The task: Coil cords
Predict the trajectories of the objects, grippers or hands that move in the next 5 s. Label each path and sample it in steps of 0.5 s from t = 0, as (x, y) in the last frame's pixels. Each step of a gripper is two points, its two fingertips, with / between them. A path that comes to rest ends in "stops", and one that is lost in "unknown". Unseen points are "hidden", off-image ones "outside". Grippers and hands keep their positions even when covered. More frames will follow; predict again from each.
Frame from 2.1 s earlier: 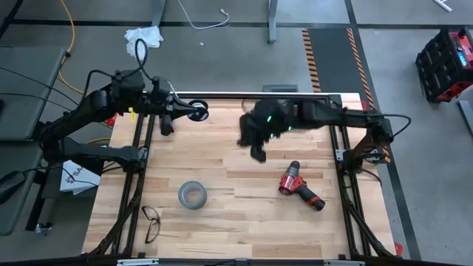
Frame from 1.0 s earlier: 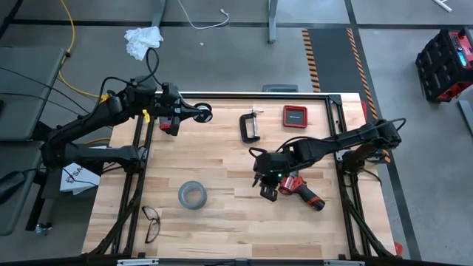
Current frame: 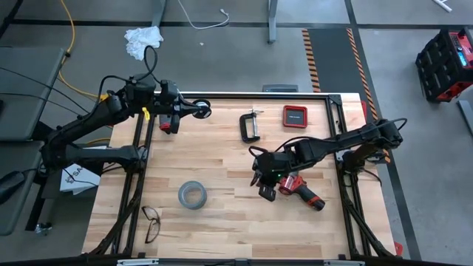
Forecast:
black round puck with white cord: (200, 109) (198, 110) (199, 116) (201, 126) (205, 126) (209, 132) (200, 151) stops
robot's left gripper: (199, 108)/(199, 109) (197, 110)/(197, 110) (198, 112)/(198, 112) (201, 125)/(201, 125) (205, 124)/(205, 124) (211, 129)/(211, 129) (198, 151)/(198, 151) stops
robot's right gripper: (258, 186)/(258, 186) (249, 174)/(249, 174) (249, 171)/(249, 171) (250, 170)/(250, 170) (247, 170)/(247, 170) (249, 158)/(249, 158) (239, 149)/(239, 149) (239, 159)/(239, 159) stops

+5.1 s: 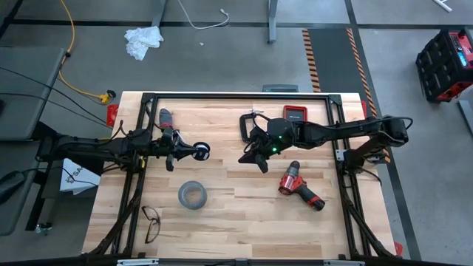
black round puck with white cord: (198, 151) (198, 151) (197, 145) (197, 139) (196, 132) (197, 148) (194, 164) (192, 166) (194, 161) (200, 153) (216, 157)
robot's left gripper: (197, 150)/(197, 150) (197, 149)/(197, 150) (197, 150)/(197, 151) (197, 145)/(197, 145) (195, 133)/(195, 133) (195, 150)/(195, 150) (194, 165)/(194, 166) (192, 167)/(192, 168) (195, 159)/(195, 159) (198, 149)/(198, 149) (218, 151)/(218, 151)
robot's right gripper: (239, 161)/(239, 161) (239, 163)/(239, 163) (240, 166)/(240, 166) (241, 166)/(241, 166) (254, 140)/(254, 140) (260, 129)/(260, 129) (261, 123)/(261, 123) (261, 126)/(261, 126) (265, 137)/(265, 137) (264, 136)/(264, 136) (264, 134)/(264, 134)

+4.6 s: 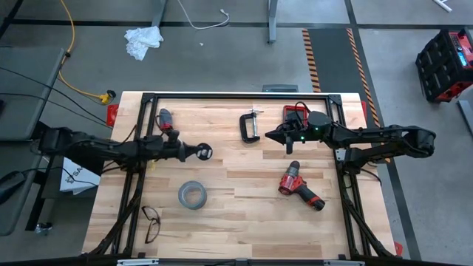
black round puck with white cord: (201, 151) (220, 159) (224, 164) stops
robot's left gripper: (200, 149)/(200, 149) (221, 154)/(221, 155) (224, 159)/(225, 159) (222, 156)/(226, 156) (218, 152)/(222, 152) (205, 142)/(205, 142) (199, 158)/(199, 158) (199, 153)/(199, 153) (201, 158)/(201, 158) stops
robot's right gripper: (264, 135)/(264, 135) (264, 133)/(264, 133) (264, 133)/(264, 133) (264, 133)/(264, 133) (264, 134)/(264, 134) (264, 134)/(264, 134) (263, 135)/(263, 135) (274, 145)/(274, 145) (277, 154)/(277, 154) (282, 172)/(282, 172) (288, 170)/(288, 170)

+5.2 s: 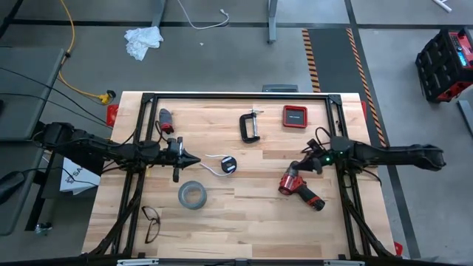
robot's left gripper: (201, 161)/(201, 161) (201, 161)/(201, 161) (200, 161)/(200, 161) (200, 161)/(200, 161) (200, 161)/(200, 161) (190, 156)/(190, 156) (186, 156)/(186, 156) stops
robot's right gripper: (291, 168)/(291, 168) (299, 160)/(299, 160) stops

